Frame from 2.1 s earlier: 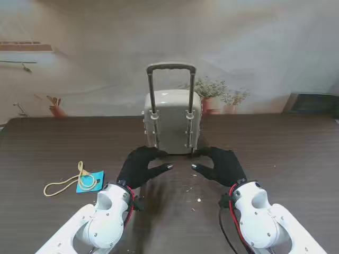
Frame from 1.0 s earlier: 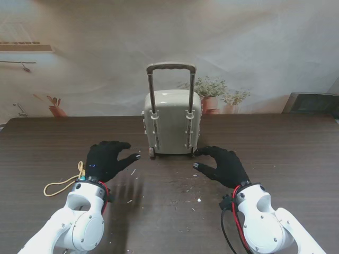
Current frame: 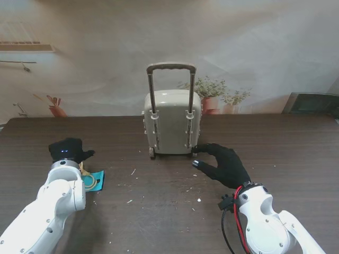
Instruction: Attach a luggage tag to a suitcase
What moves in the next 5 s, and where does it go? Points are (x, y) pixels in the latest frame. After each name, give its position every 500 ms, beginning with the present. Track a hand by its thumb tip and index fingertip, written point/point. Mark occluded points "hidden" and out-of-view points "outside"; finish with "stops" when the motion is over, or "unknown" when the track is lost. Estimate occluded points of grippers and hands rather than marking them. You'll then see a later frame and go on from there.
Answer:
blue luggage tag with beige cord loop: (81, 181) (81, 181) (81, 181) (81, 181) (82, 180) (86, 178) (92, 168) (106, 154) (125, 147) (131, 148) (145, 150)
left hand: (94, 152)/(81, 147) (90, 158)/(79, 153) (91, 164)/(82, 160) (90, 168)/(84, 164) (89, 165)/(85, 161) (91, 157)/(87, 152) (95, 144)/(92, 140) (107, 127)/(103, 123) (120, 113)/(115, 108) (134, 110)/(128, 104) (143, 111)/(137, 104)
right hand: (193, 162)/(192, 150) (192, 163)/(192, 150) (192, 163)/(191, 151) (191, 163)/(190, 152) (190, 162)/(189, 153) (189, 162)/(188, 153) (188, 162)/(187, 154) (185, 163)/(184, 156) (178, 166)/(177, 161) (173, 167)/(171, 158) (171, 166)/(168, 154)

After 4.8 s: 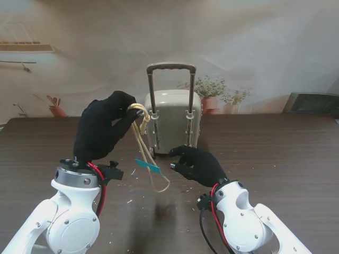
blue luggage tag with beige cord loop: (148, 150) (140, 149) (149, 151) (150, 146) (152, 143) (148, 137) (151, 134) (160, 109) (171, 86) (186, 85) (187, 89)
left hand: (141, 112)/(135, 105) (146, 111)/(141, 104) (151, 108)/(146, 101) (156, 105)/(150, 98) (156, 98)/(150, 91) (145, 90)/(139, 83) (138, 81)/(131, 74) (150, 42)/(143, 34) (172, 9)/(165, 2) (194, 14)/(190, 5) (192, 24)/(188, 16)
right hand: (171, 166)/(169, 155) (171, 167)/(166, 153) (166, 176)/(158, 160) (161, 185)/(155, 172) (164, 182)/(164, 175) (168, 164)/(173, 157) (182, 143)/(189, 136) (186, 127)/(192, 120) (186, 115)/(193, 108) (186, 103)/(192, 96) (184, 106)/(191, 98)

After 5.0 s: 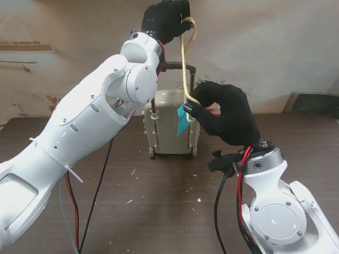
blue luggage tag with beige cord loop: (187, 89) (183, 95) (182, 100) (180, 98) (177, 108) (174, 115) (176, 115) (173, 115) (169, 116) (167, 115) (169, 114)
left hand: (192, 24)/(188, 16) (184, 36)/(180, 29) (185, 44)/(176, 37) (184, 34)/(175, 23) (178, 47)/(176, 27) (175, 47)/(176, 26) (176, 24)/(167, 13) (150, 75)/(139, 71) (157, 117)/(155, 106) (171, 128)/(160, 113) (175, 126)/(167, 107)
right hand: (184, 106)/(191, 98) (183, 108)/(190, 101) (181, 109)/(188, 101) (181, 111)/(186, 103) (178, 112)/(184, 104) (177, 113)/(184, 105) (179, 113)/(185, 105) (175, 104)/(181, 97) (163, 101)/(169, 94) (154, 106)/(160, 98) (155, 110)/(162, 102)

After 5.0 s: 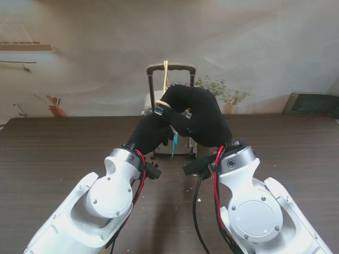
blue luggage tag with beige cord loop: (169, 114) (169, 110) (169, 105) (171, 103) (168, 106) (168, 106) (170, 107) (170, 107) (169, 107) (169, 111) (169, 114)
left hand: (175, 126)/(167, 107) (174, 115)/(166, 97) (174, 108)/(164, 87) (177, 103)/(165, 83) (179, 99)/(162, 80) (181, 95)/(165, 80) (183, 95)/(172, 88) (182, 94)/(175, 91) (178, 94)/(171, 92) (174, 99)/(165, 96) (172, 104)/(160, 100)
right hand: (155, 110)/(162, 102) (161, 112)/(167, 104) (164, 113)/(170, 105) (168, 115)/(174, 107) (168, 116)/(174, 108) (168, 118)/(174, 110) (169, 121)/(176, 113) (169, 123)/(175, 115) (170, 121)/(177, 113) (182, 104)/(189, 99) (192, 95)/(199, 90)

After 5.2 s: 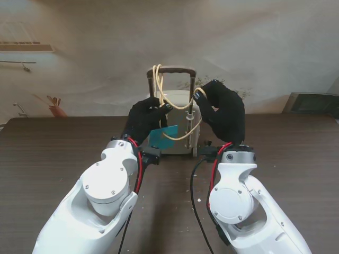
blue luggage tag with beige cord loop: (168, 115) (166, 112) (164, 112) (161, 110) (162, 109) (164, 110) (163, 114) (164, 116) (159, 114) stops
left hand: (171, 106)/(160, 101) (169, 105)/(158, 101) (166, 105)/(156, 102) (163, 107)/(153, 104) (162, 108)/(151, 105) (160, 107)/(149, 105) (162, 108)/(151, 105) (166, 107)/(154, 105) (170, 106)/(159, 103) (177, 105)/(165, 102) (181, 105)/(169, 101)
right hand: (195, 95)/(202, 89) (184, 110)/(186, 100) (181, 113)/(182, 103) (179, 122)/(179, 107) (177, 127)/(181, 106) (179, 134)/(184, 113) (188, 140)/(185, 130) (187, 139)/(191, 132) (184, 137)/(192, 122) (198, 117)/(211, 94) (189, 110)/(196, 88)

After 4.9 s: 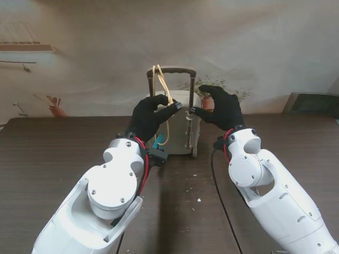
blue luggage tag with beige cord loop: (160, 115) (161, 114) (162, 114) (166, 110) (170, 108) (170, 109) (171, 108) (171, 107) (172, 105) (172, 103) (171, 99)
left hand: (181, 105)/(169, 101) (182, 106)/(170, 102) (183, 106)/(171, 103) (200, 111)/(187, 105) (211, 124)/(199, 118) (206, 142)/(194, 136) (202, 156)/(191, 149) (198, 166)/(188, 158) (196, 173)/(187, 165) (192, 176)/(183, 169) (186, 178)/(179, 170)
right hand: (191, 110)/(199, 88) (182, 110)/(184, 88) (178, 110)/(176, 91) (179, 110)/(176, 94) stops

